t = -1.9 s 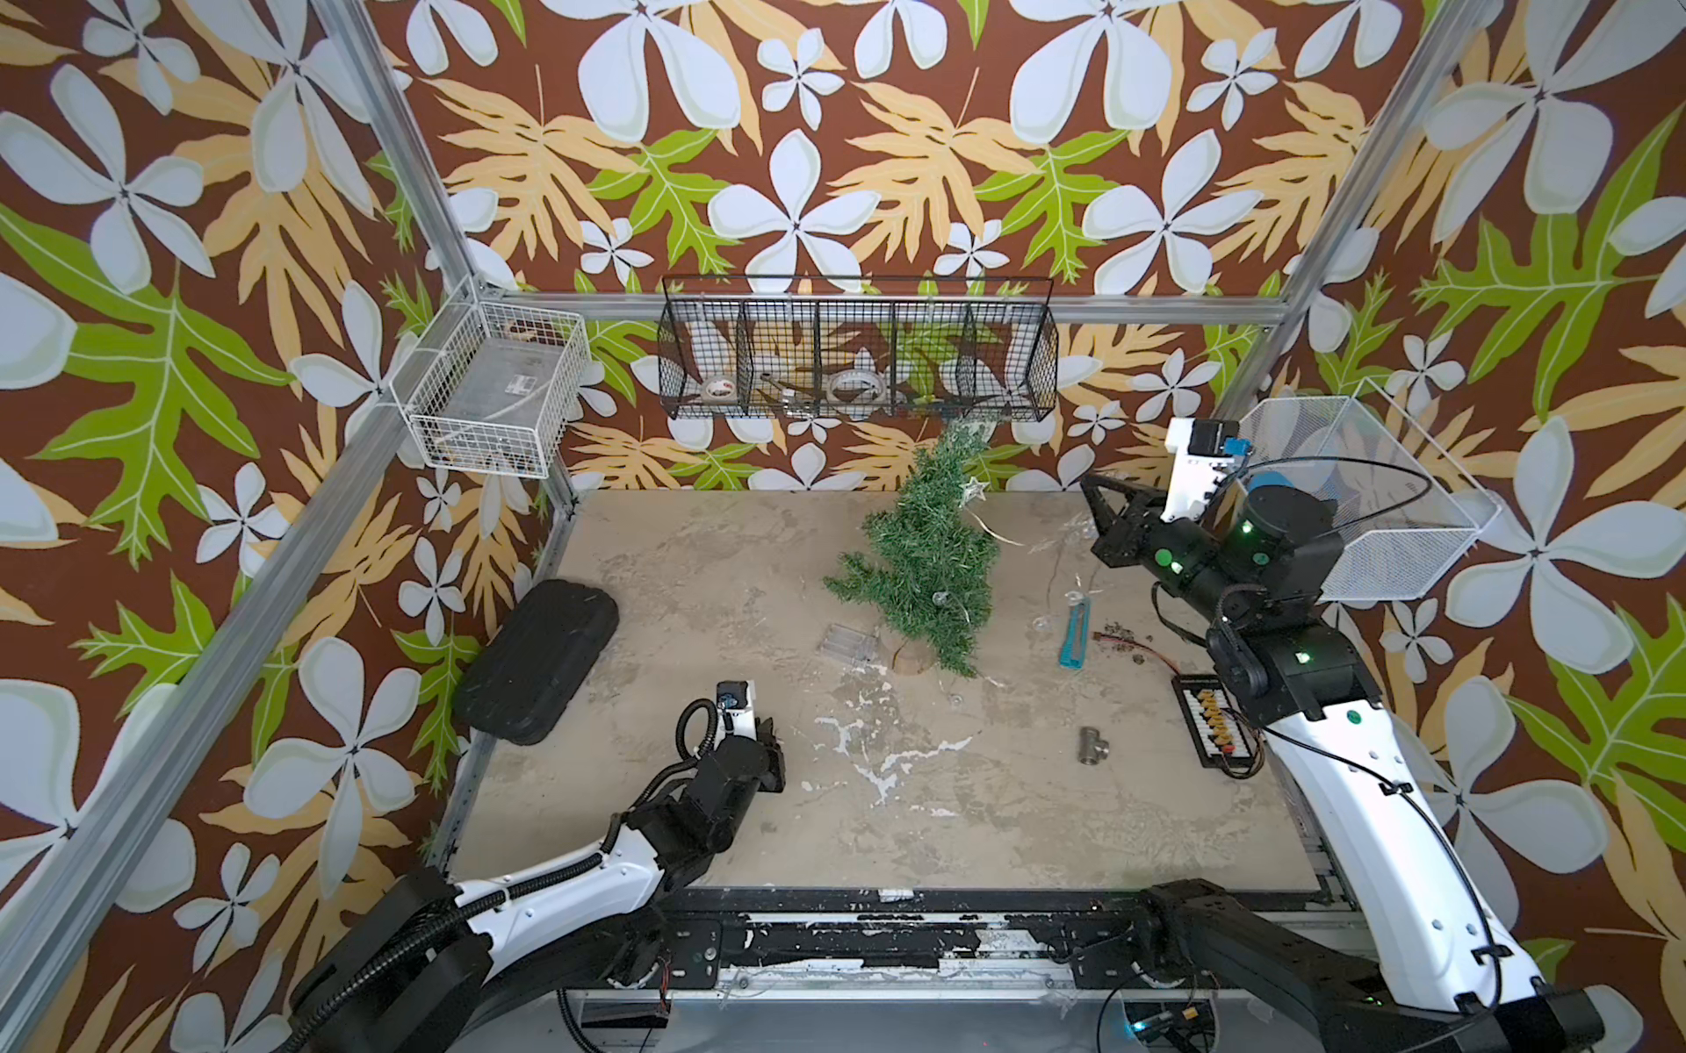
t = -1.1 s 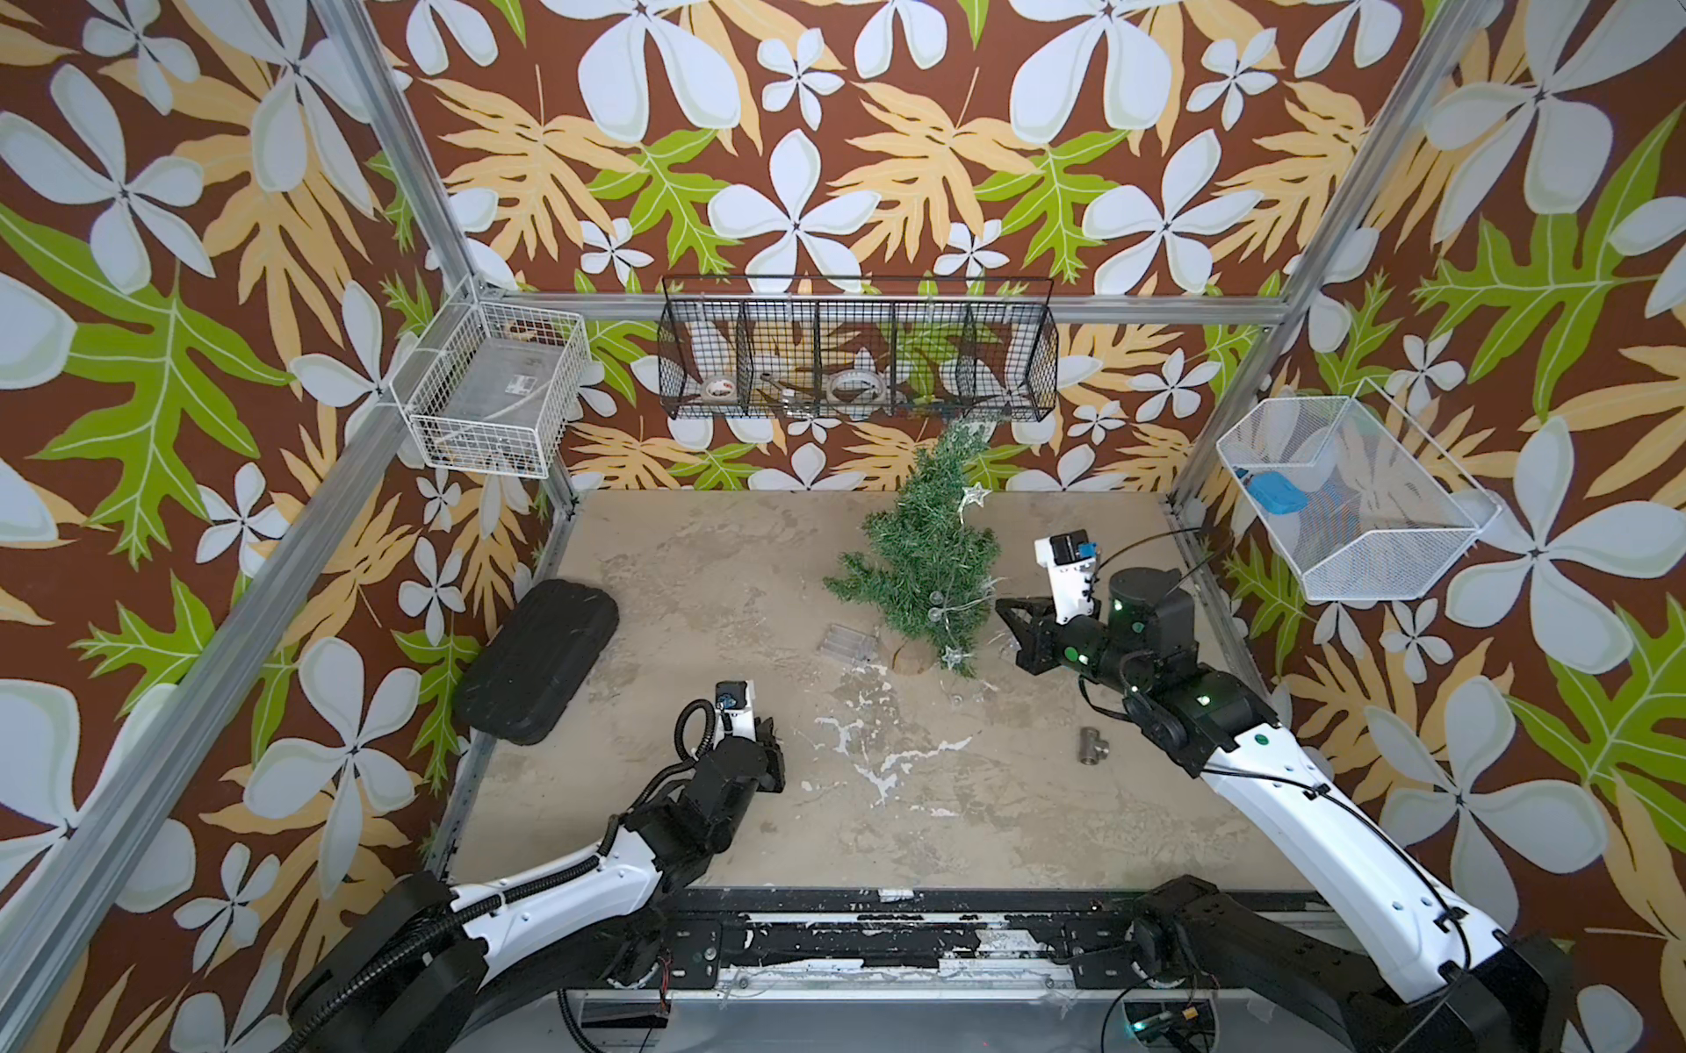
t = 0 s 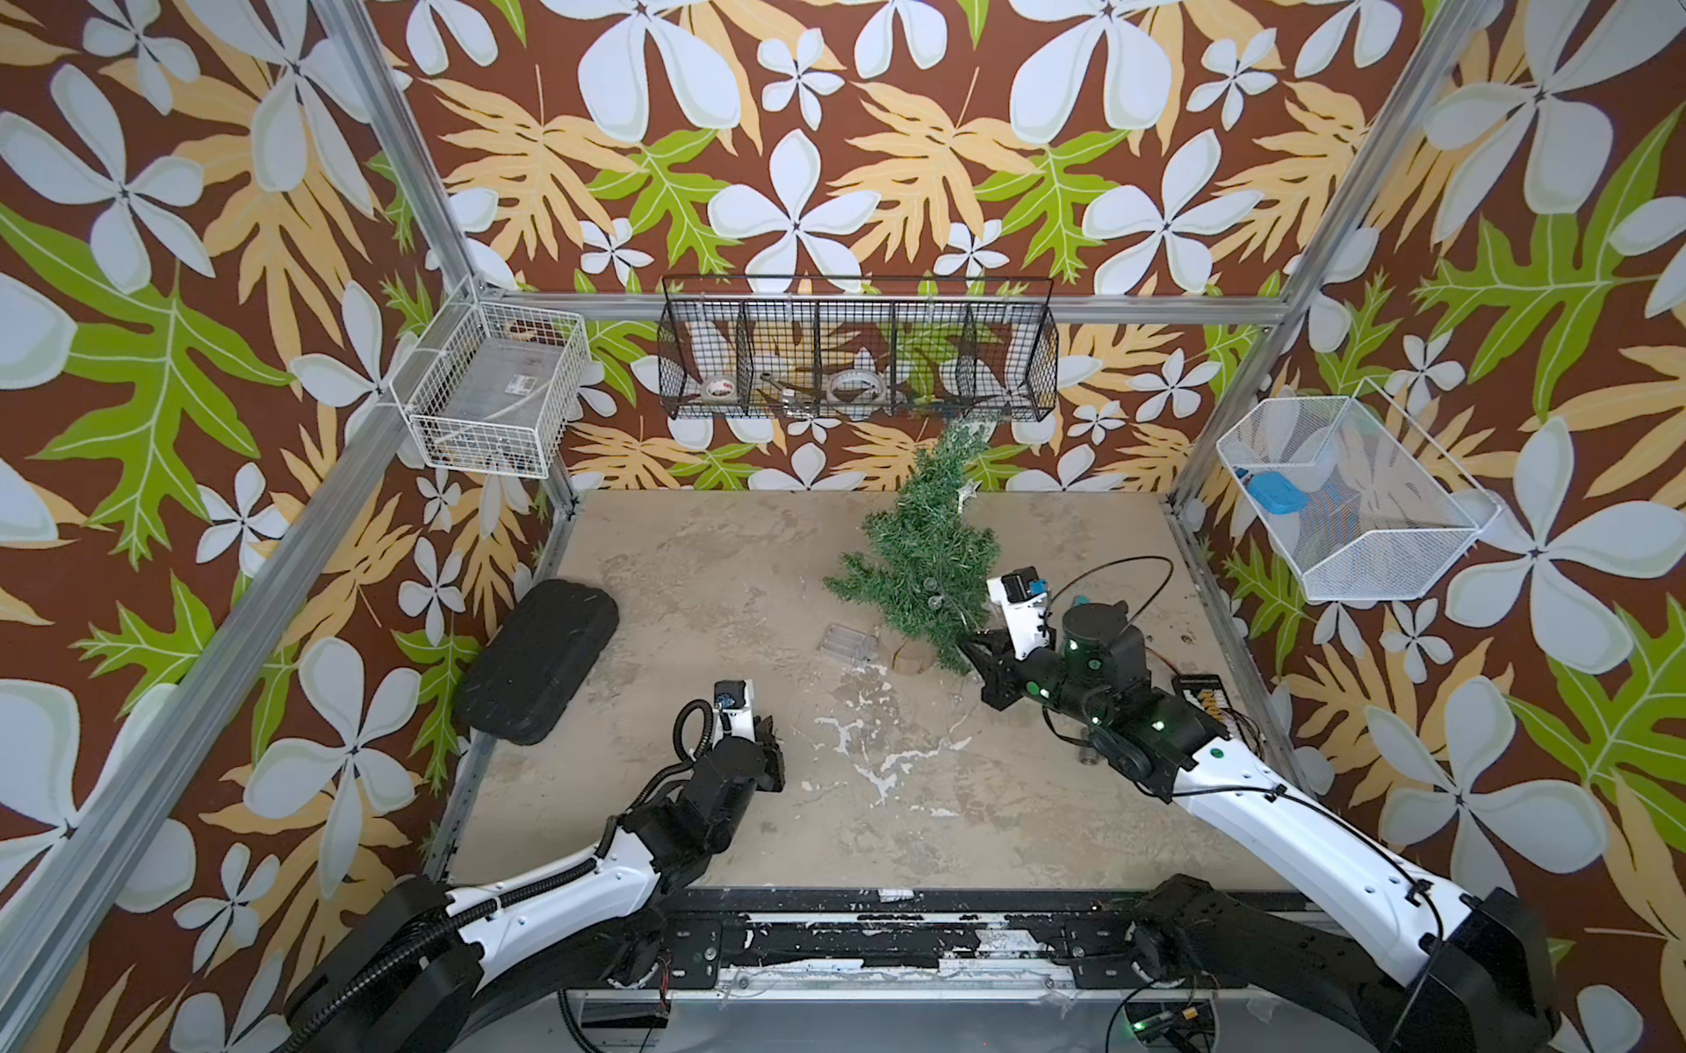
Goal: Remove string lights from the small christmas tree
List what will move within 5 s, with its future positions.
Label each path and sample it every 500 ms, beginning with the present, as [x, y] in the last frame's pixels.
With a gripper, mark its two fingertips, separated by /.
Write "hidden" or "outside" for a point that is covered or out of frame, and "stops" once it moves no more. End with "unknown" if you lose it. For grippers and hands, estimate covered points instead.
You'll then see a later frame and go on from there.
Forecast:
robot's left gripper: [760, 721]/[771, 721] [760, 721]/[771, 721] [760, 721]/[771, 721] [760, 720]/[771, 721] [760, 720]/[771, 721] [760, 720]/[771, 721] [757, 713]/[777, 714] [811, 634]/[849, 645] [849, 598]/[884, 620] [870, 606]/[878, 611] [886, 595]/[889, 598]
robot's right gripper: [956, 640]/[958, 640] [966, 626]/[969, 624] [963, 628]/[965, 628] [975, 606]/[976, 605] [992, 550]/[994, 549] [989, 611]/[990, 610] [996, 657]/[998, 657] [1000, 652]/[1002, 652] [994, 654]/[996, 653] [993, 647]/[994, 647] [991, 628]/[993, 628]

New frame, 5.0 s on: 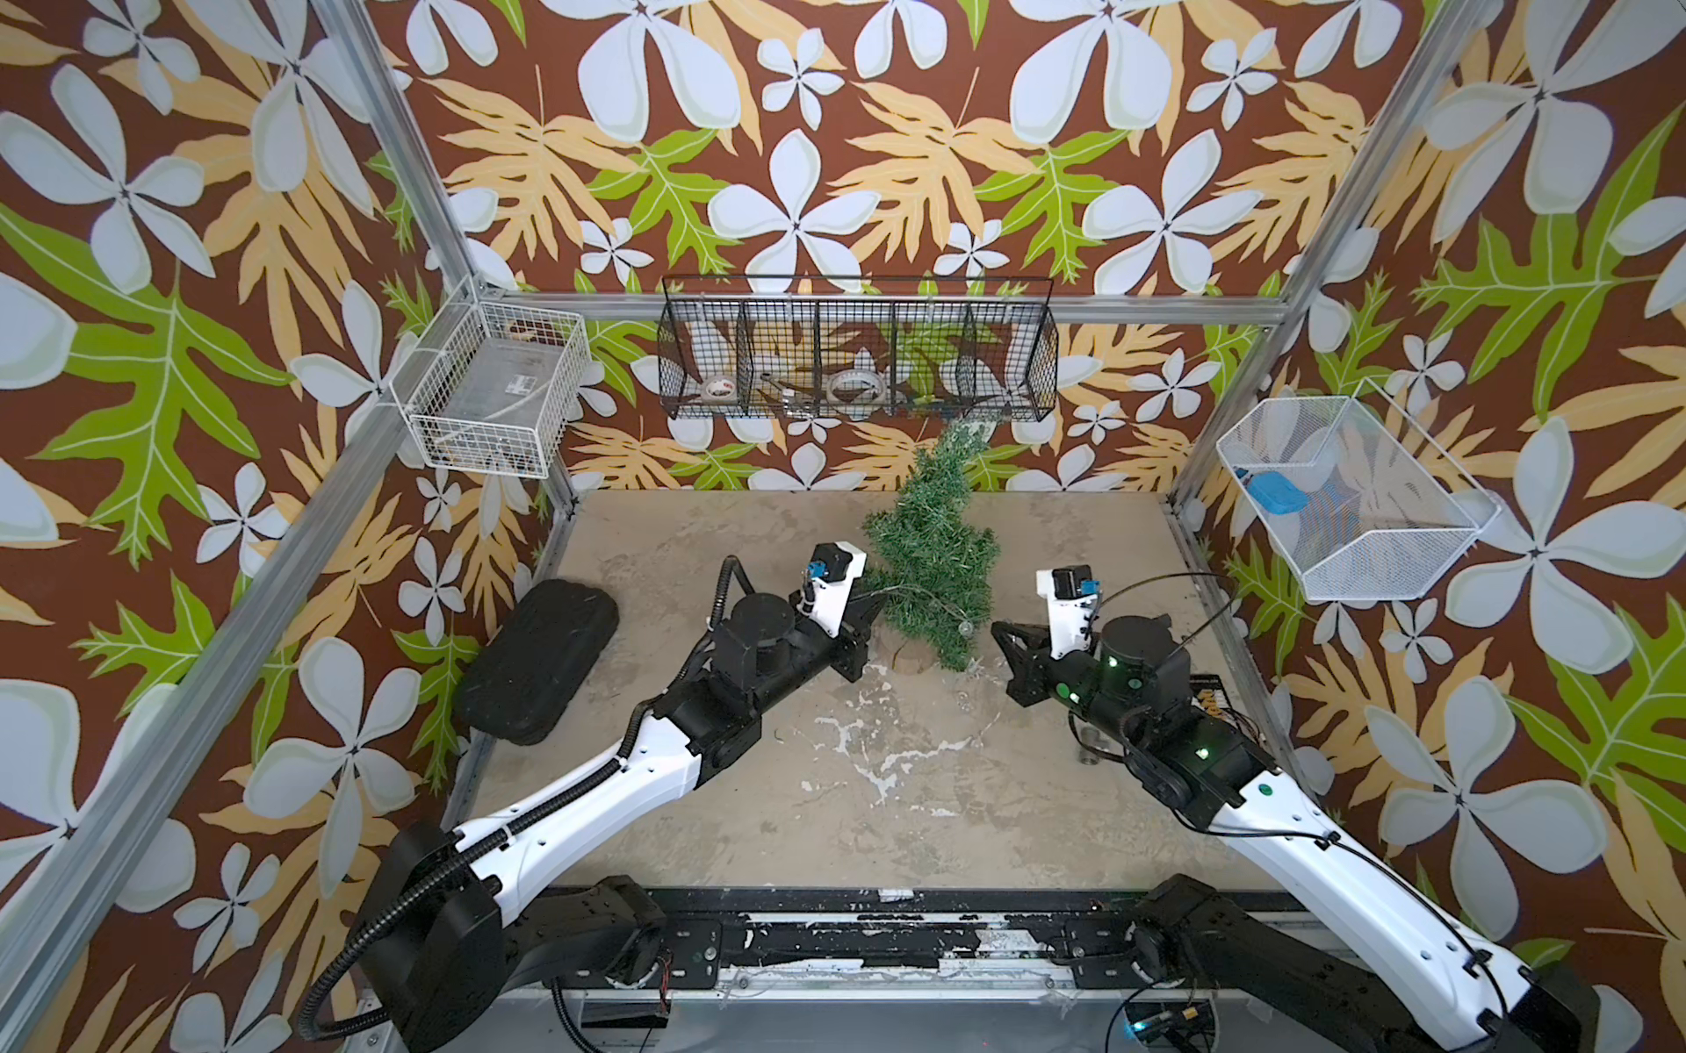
star string lights: [935, 632] [966, 652] [986, 676] [981, 697] [956, 706] stops
robot's left gripper: [886, 595]/[889, 598] [933, 587]/[936, 590] [1055, 668]/[1058, 672] [999, 725]/[1002, 727] [946, 753]/[952, 757] [935, 747]/[946, 753] [901, 720]/[939, 735] [821, 699]/[861, 708] [725, 709]/[769, 701] [714, 719]/[752, 714] [711, 720]/[749, 715]
robot's right gripper: [991, 628]/[993, 628] [1003, 605]/[1005, 604] [1090, 642]/[1092, 642] [1055, 695]/[1056, 695] [1014, 717]/[1018, 719] [996, 694]/[1019, 721] [997, 691]/[1017, 720] [993, 675]/[1016, 680] [991, 681]/[1023, 680] [977, 681]/[1010, 678] [978, 660]/[984, 660]

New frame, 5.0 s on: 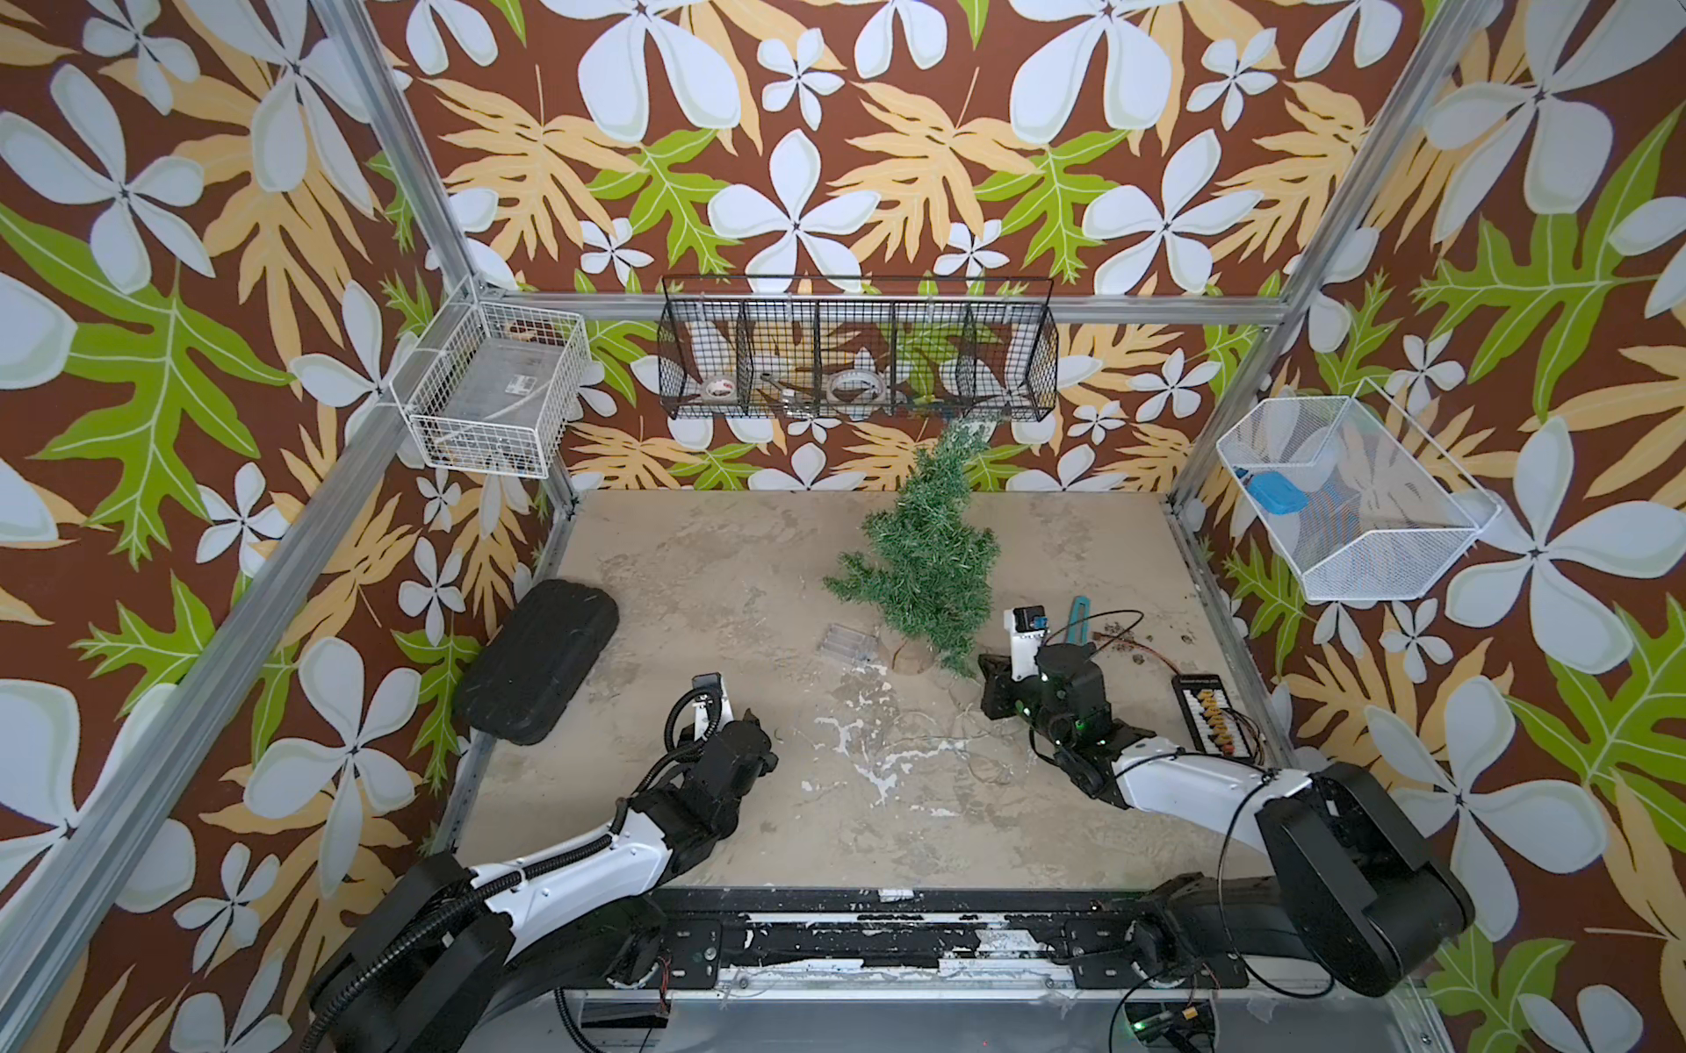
star string lights: [951, 698] [962, 694] [965, 701] [956, 709] [942, 713] [934, 713] [936, 712] [947, 708] [963, 701] [985, 675] [985, 655]
robot's right gripper: [980, 659]/[983, 658] [1016, 648]/[1019, 648] [1064, 694]/[1066, 694] [1004, 721]/[1029, 724] [961, 748]/[999, 738] [950, 743]/[999, 730] [934, 740]/[988, 729] [978, 725]/[989, 725] [1010, 704]/[1012, 704] [1013, 602]/[1015, 603] [976, 513]/[977, 514]

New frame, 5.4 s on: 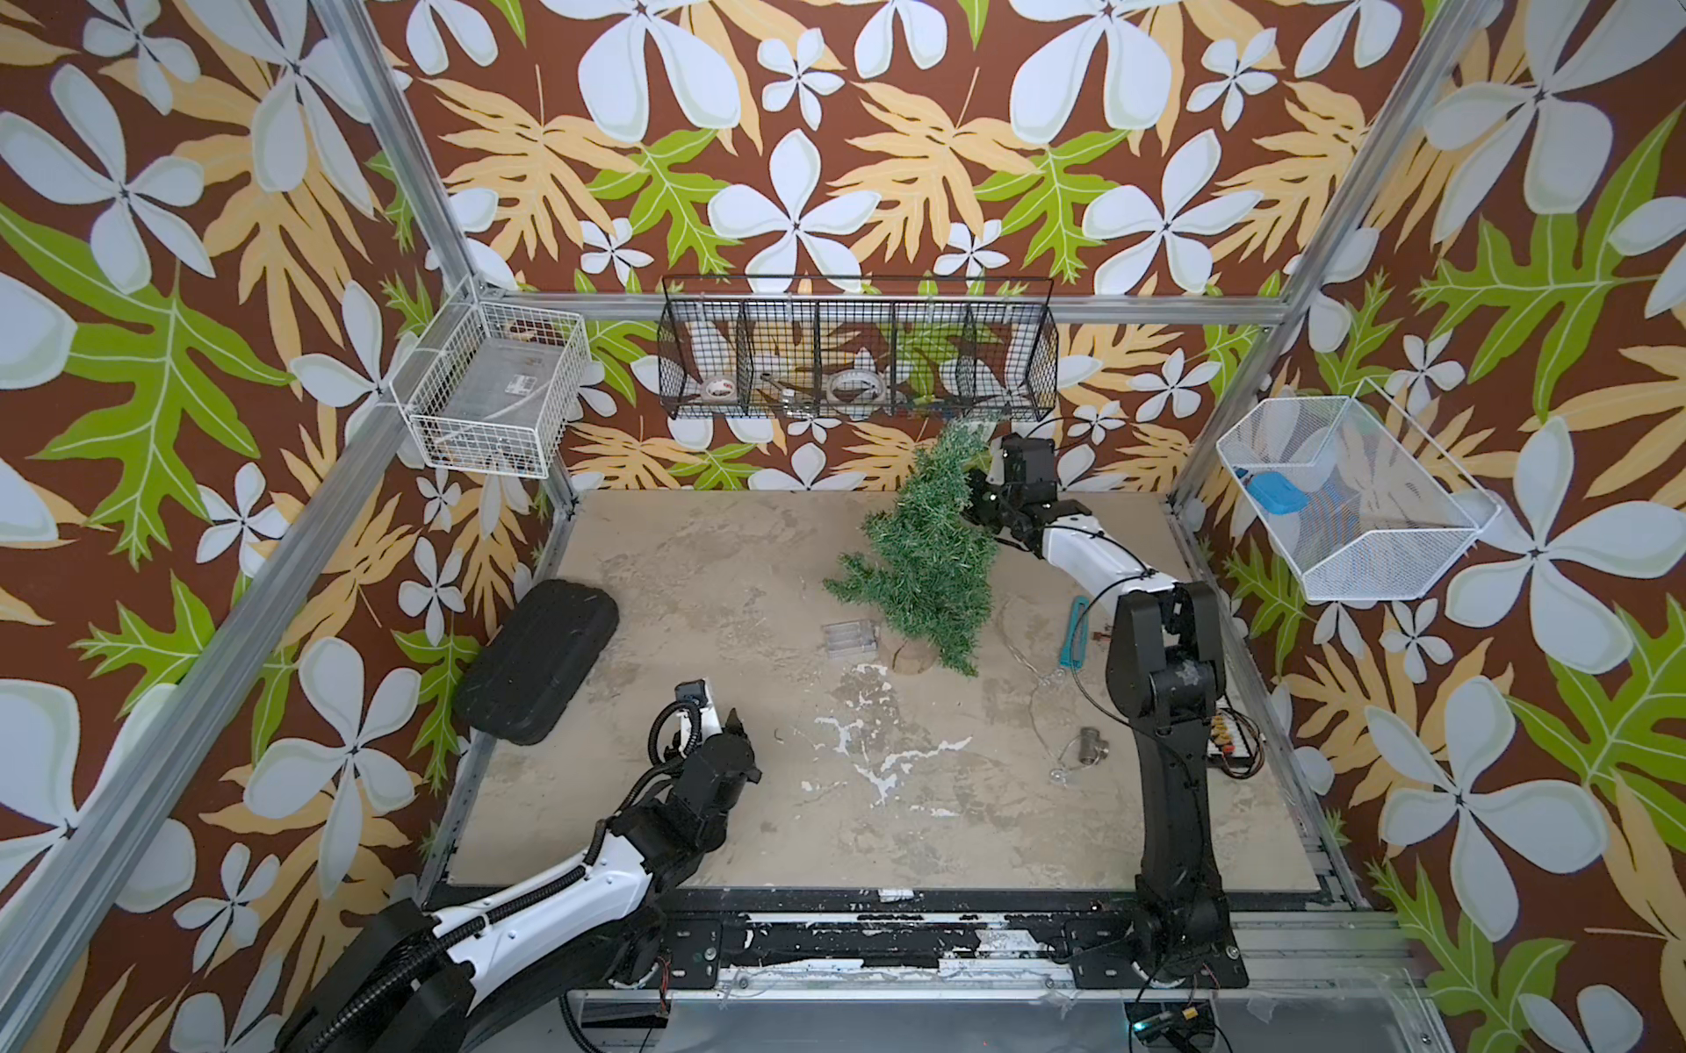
star string lights: [985, 640] [985, 641] [985, 641] [985, 642] [1003, 646] [1021, 650] [1033, 673] [1037, 675] [1027, 698] stops
robot's right gripper: [945, 492]/[946, 493] [945, 537]/[967, 551] [971, 572]/[997, 586] [930, 543]/[960, 554] [969, 551]/[971, 552] [1060, 556]/[1061, 557] [1077, 615]/[1079, 616] [1123, 598]/[1125, 600] [1062, 669]/[1064, 670] [1044, 714]/[1075, 726] [1026, 699]/[1044, 704]

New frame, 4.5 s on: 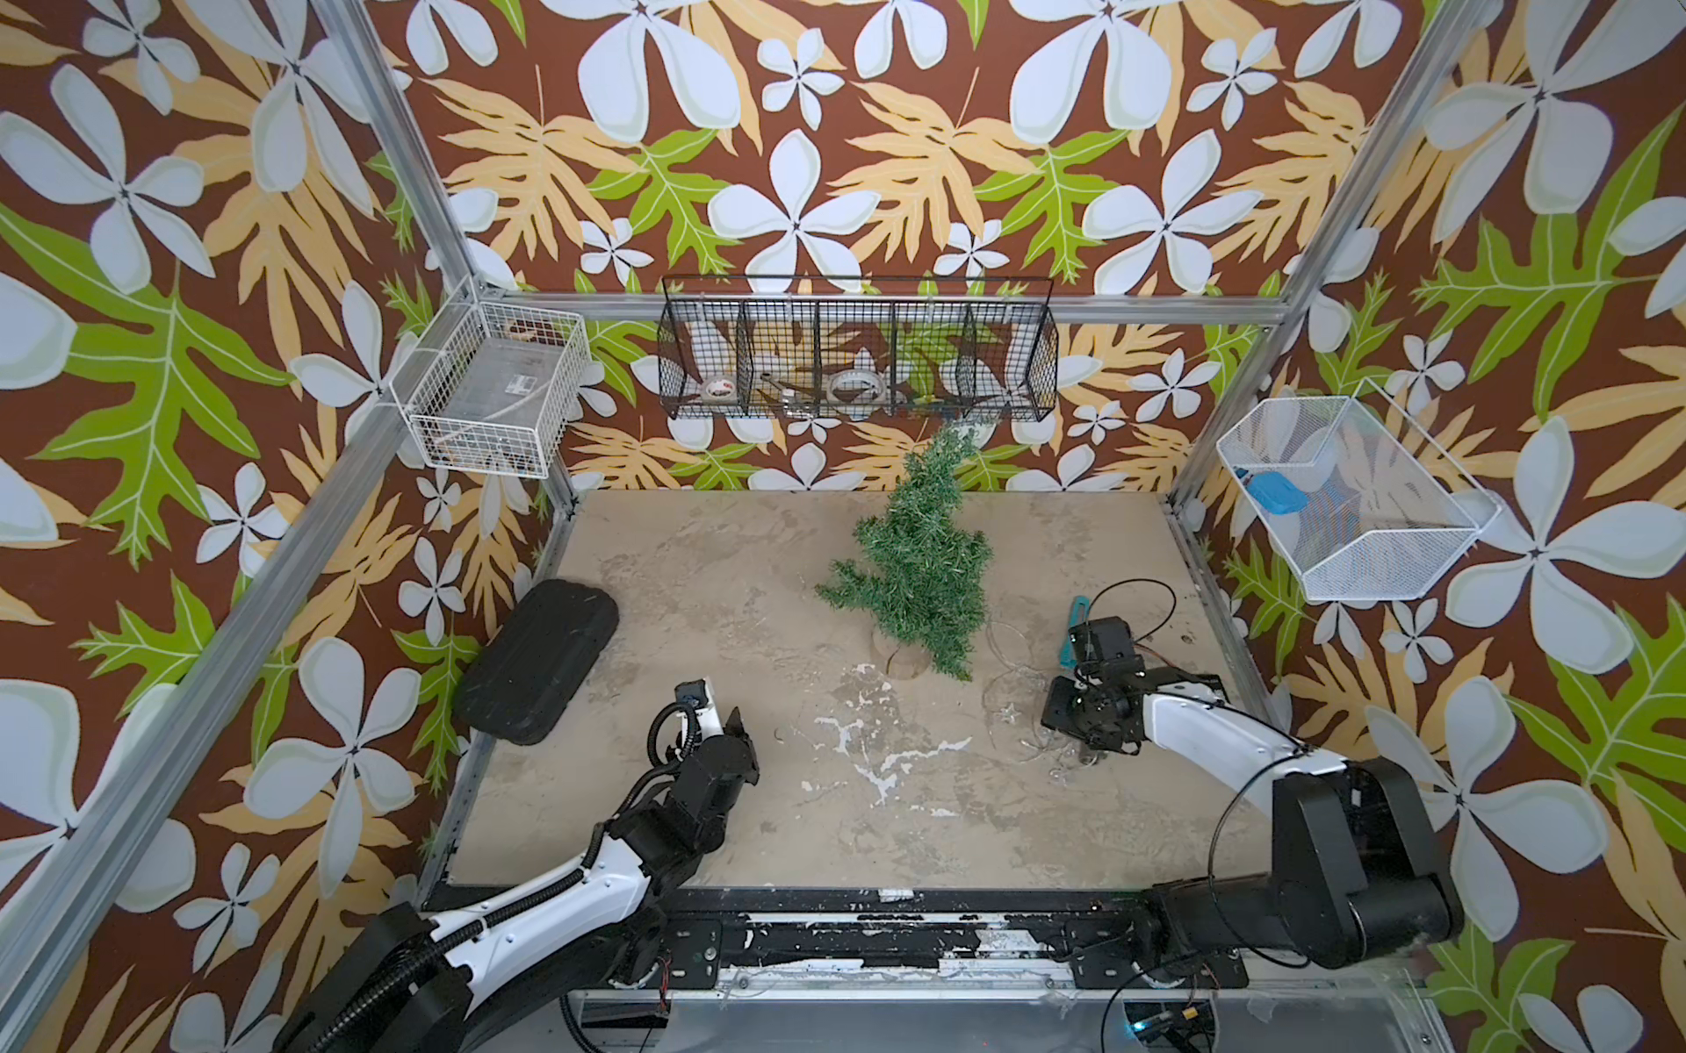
star string lights: [1022, 706] [1020, 703] [1012, 687] [1006, 669] [1004, 663] [1001, 682] [1001, 680] [1001, 674] [1007, 672] stops
robot's right gripper: [1044, 714]/[1075, 726] [1026, 699]/[1044, 704] [1010, 673]/[1011, 674] [1020, 571]/[1021, 572] [1006, 573]/[1008, 573] [969, 673]/[1021, 686] [971, 670]/[1014, 680] [982, 642]/[992, 646] [1030, 640]/[1035, 643] [1016, 626]/[1052, 645] [1088, 603]/[1150, 625]

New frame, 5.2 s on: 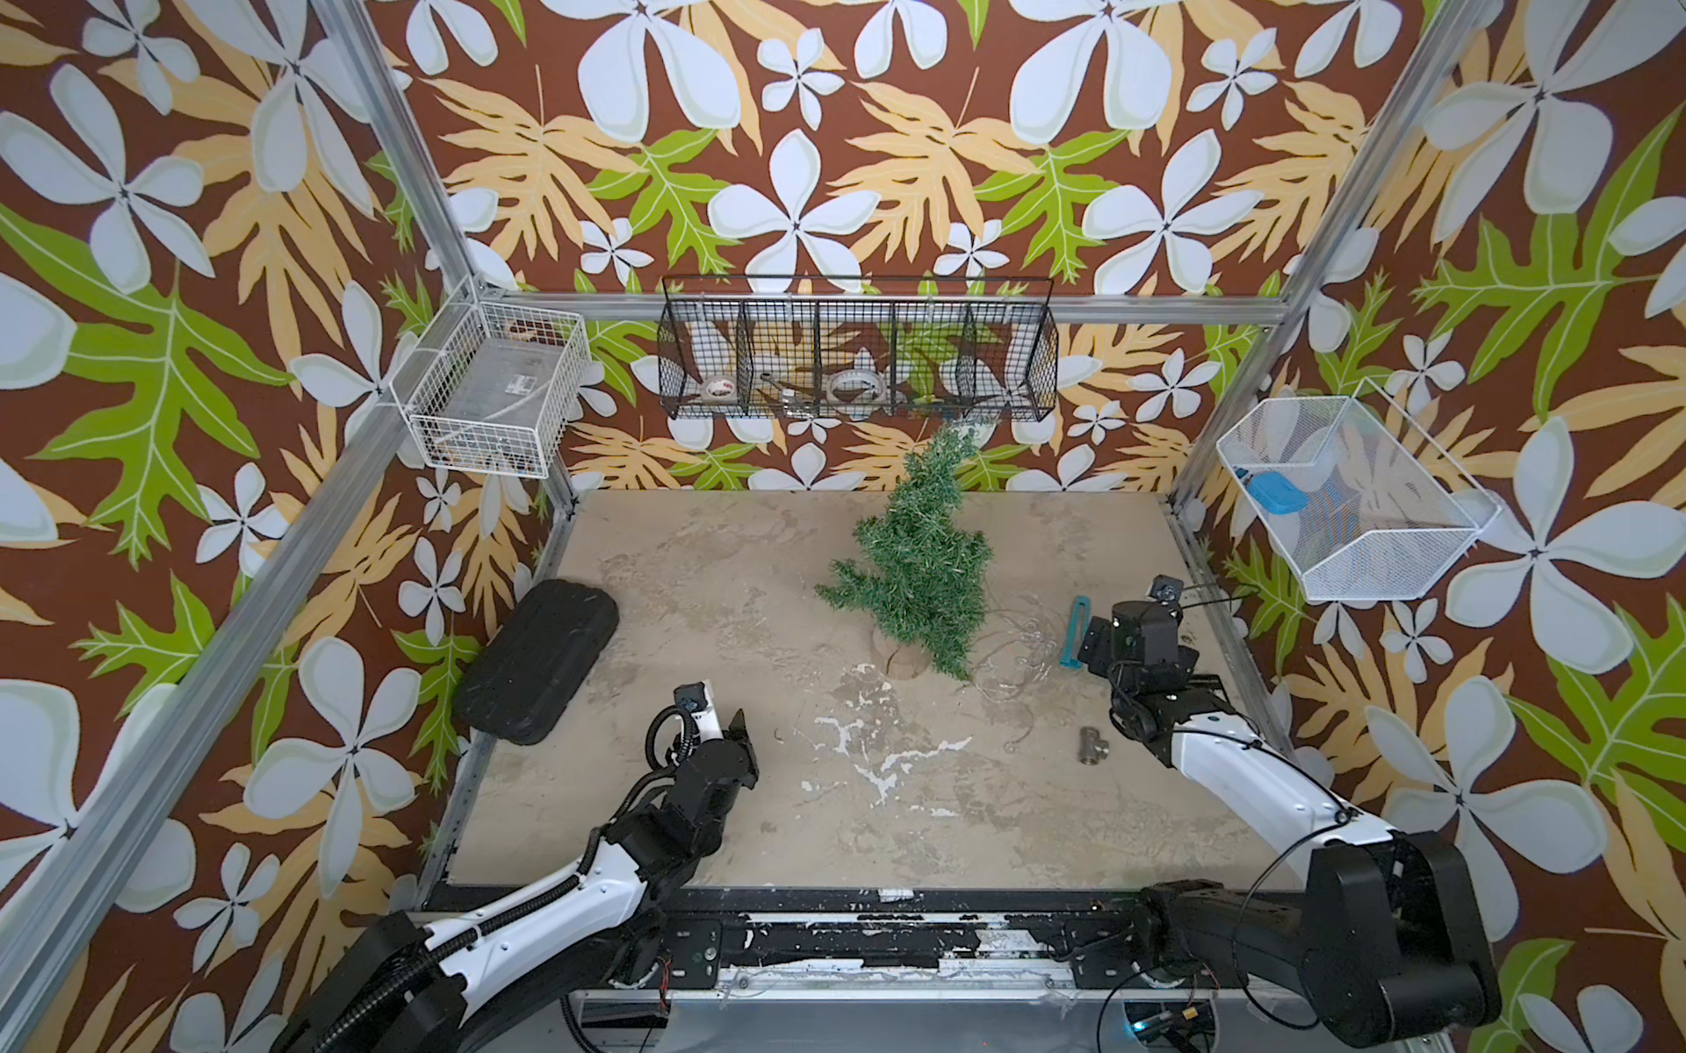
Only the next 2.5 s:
robot's left gripper: [710, 719]/[741, 714] [710, 721]/[741, 716] [698, 716]/[764, 705] [674, 640]/[745, 632] [620, 668]/[689, 657] [626, 652]/[695, 642]
robot's right gripper: [1103, 627]/[1166, 648] [1108, 649]/[1168, 667] [1094, 637]/[1165, 651] [1081, 652]/[1152, 659] [1079, 635]/[1148, 639] [1077, 637]/[1145, 640]

